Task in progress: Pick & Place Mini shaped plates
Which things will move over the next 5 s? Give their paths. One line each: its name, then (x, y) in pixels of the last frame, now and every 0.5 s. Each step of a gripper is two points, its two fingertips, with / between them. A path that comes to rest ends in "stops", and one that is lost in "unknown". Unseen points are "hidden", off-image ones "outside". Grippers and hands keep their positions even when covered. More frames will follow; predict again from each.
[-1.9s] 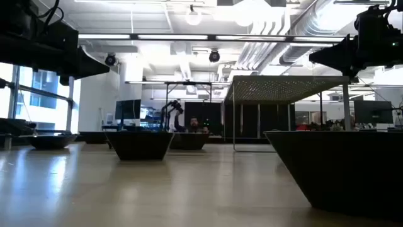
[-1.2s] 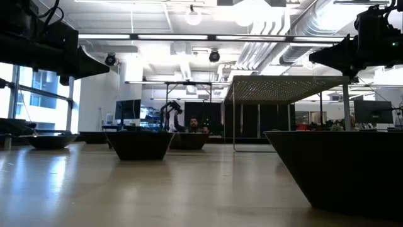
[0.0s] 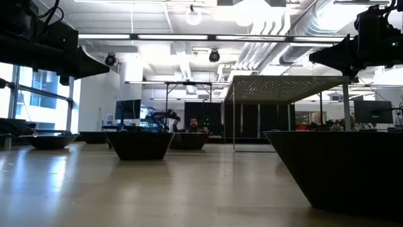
robot's left gripper: (110, 71)/(110, 71) (110, 70)/(110, 70) (110, 62)/(110, 62) (109, 51)/(109, 51) (109, 51)/(109, 51) (109, 52)/(109, 52) (110, 57)/(110, 57) stops
robot's right gripper: (309, 58)/(309, 58) (309, 58)/(309, 58) (309, 56)/(309, 56) (320, 19)/(320, 20) (311, 10)/(311, 10) outside outside outside outside outside (262, 21)/(262, 22)

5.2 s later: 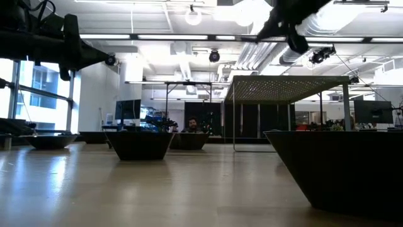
dark square mini dish: (368, 172) (368, 172) (368, 172) (368, 172) (368, 172) (368, 172) (368, 172) (368, 172) (377, 172) (367, 126) (317, 58)
robot's left gripper: (109, 57)/(109, 57) (109, 53)/(109, 53) (109, 53)/(109, 53) (109, 54)/(109, 54) (111, 56)/(111, 56) (130, 64)/(130, 64) (136, 84)/(136, 84) stops
robot's right gripper: (255, 44)/(256, 45) (265, 86)/(265, 86) (263, 94)/(263, 95) (263, 94)/(266, 96) (269, 54)/(269, 54) (293, 27)/(293, 27) (346, 25)/(346, 26) (359, 58)/(349, 83) (354, 136)/(349, 140) (358, 119)/(358, 120) (289, 27)/(289, 28)

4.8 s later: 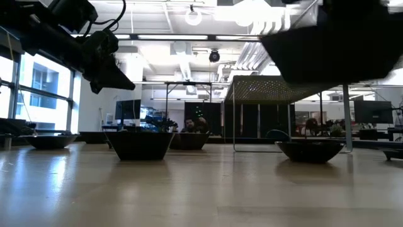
dark square mini dish: (334, 55) (292, 61) hidden hidden hidden hidden hidden hidden hidden hidden hidden
dark shallow oval mini plate: (50, 141) (50, 141) (50, 141) (50, 141) (50, 141) (50, 141) (50, 141) (50, 141) (50, 141) (50, 141) (59, 133)
robot's left gripper: (134, 87)/(134, 87) (136, 85)/(136, 85) (137, 84)/(137, 84) (137, 85)/(137, 85) (137, 85)/(137, 85) (133, 78)/(133, 78) (110, 96)/(110, 95) (97, 102)/(99, 100) (82, 118)/(78, 116) (85, 128)/(75, 125) (66, 141)/(60, 140)
robot's right gripper: (321, 47)/(321, 47) (279, 41)/(279, 42) (274, 73)/(274, 73) (272, 84)/(272, 84) (273, 85)/(275, 86) (280, 42)/(280, 43) (274, 18)/(274, 18) (272, 14)/(272, 14) (272, 11)/(272, 12) stops

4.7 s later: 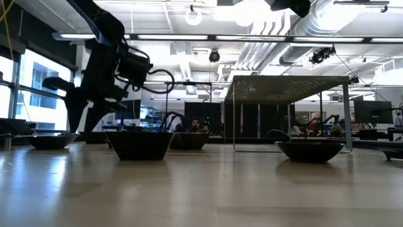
dark shallow oval mini plate: (50, 141) (65, 127) (79, 113) (176, 45) (196, 41) (211, 33) (213, 33) (217, 30) (235, 33) (254, 35) (266, 52)
robot's left gripper: (84, 136)/(73, 134) (66, 137)/(65, 137) (93, 108)/(93, 108) (167, 51)/(167, 50) (183, 49)/(183, 49) (198, 40)/(198, 40) (199, 39)/(199, 39) (200, 36)/(200, 36) (199, 38)/(201, 34) (186, 26)/(191, 17) (189, 18)/(190, 17)
robot's right gripper: (271, 10)/(271, 11) (270, 9)/(270, 9) (270, 9)/(270, 10) (263, 10)/(263, 11) (224, 12)/(228, 20) (223, 14)/(225, 19) (227, 22)/(227, 23) (228, 24)/(231, 29) (231, 28)/(231, 28) (267, 27)/(267, 27) (282, 56)/(282, 56)

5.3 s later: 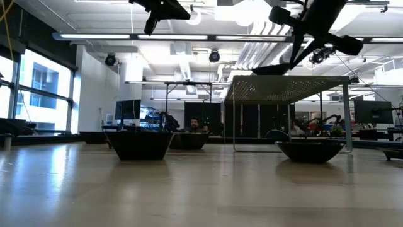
dark shallow oval mini plate: (271, 70) (285, 71) stops
dark square mini dish: (187, 141) (187, 141) (187, 141) (187, 141) (187, 141) (187, 141) (187, 141) (187, 141) (184, 137) (189, 87) (194, 39)
robot's left gripper: (189, 18)/(189, 18) (188, 19)/(189, 19) (188, 21)/(188, 20) (183, 39)/(183, 39) (158, 76)/(158, 75) (153, 94)/(153, 94) (162, 117)/(167, 112) (164, 134)/(169, 130) (165, 134)/(166, 134) (167, 86)/(167, 86) (179, 41)/(179, 41)
robot's right gripper: (290, 70)/(290, 70) (302, 73)/(305, 73) (302, 59)/(312, 63) (275, 13)/(275, 14) (274, 17)/(274, 17) (273, 13)/(273, 13) (272, 13)/(272, 14) (271, 14)/(271, 14) (270, 12)/(270, 12) (254, 8)/(254, 9) (219, 18)/(222, 22)

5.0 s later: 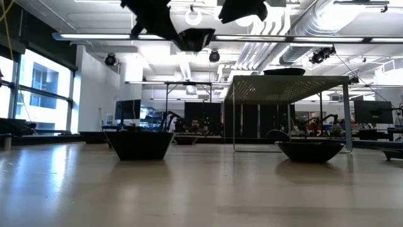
dark square mini dish: (194, 39) (195, 31) (195, 32) (223, 32) (251, 58) (269, 78) hidden hidden hidden hidden hidden
robot's left gripper: (179, 41)/(179, 41) (180, 33)/(180, 33) (179, 32)/(181, 31) (165, 11)/(170, 5) (180, 2)/(180, 1) (179, 2)/(179, 2) (176, 12)/(176, 12) (177, 29)/(177, 29) (172, 48)/(172, 48) stops
robot's right gripper: (219, 18)/(222, 22) (214, 22)/(216, 23) (215, 24)/(215, 25) (243, 28)/(243, 28) (278, 54)/(278, 54) (283, 73)/(284, 74) (283, 62)/(286, 65) (295, 23)/(295, 24) (378, 61)/(378, 62) outside (396, 141)/(390, 142)

